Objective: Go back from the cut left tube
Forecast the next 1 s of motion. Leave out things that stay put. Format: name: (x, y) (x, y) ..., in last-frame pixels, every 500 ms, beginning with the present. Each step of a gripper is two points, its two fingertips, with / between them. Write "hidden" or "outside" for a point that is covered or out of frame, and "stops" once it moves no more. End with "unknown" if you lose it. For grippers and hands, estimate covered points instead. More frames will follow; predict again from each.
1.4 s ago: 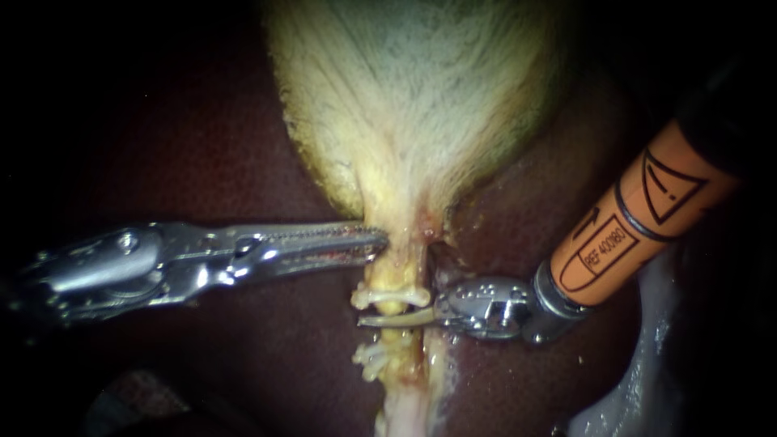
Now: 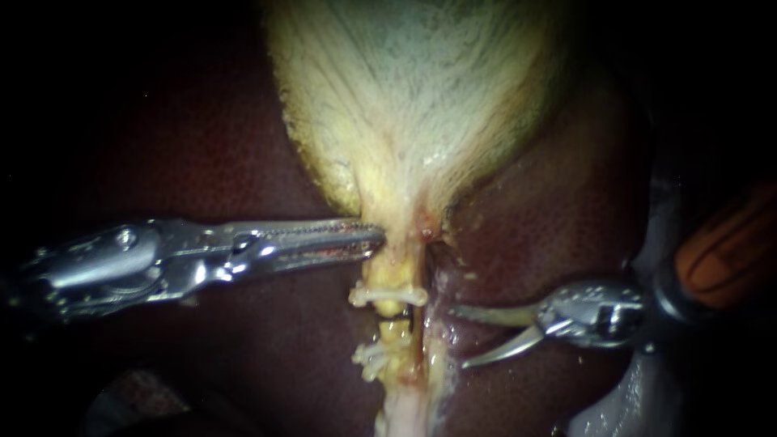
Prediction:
right gripper: (448, 311)/(463, 365) (502, 256)/(518, 316) (519, 233)/(536, 298)

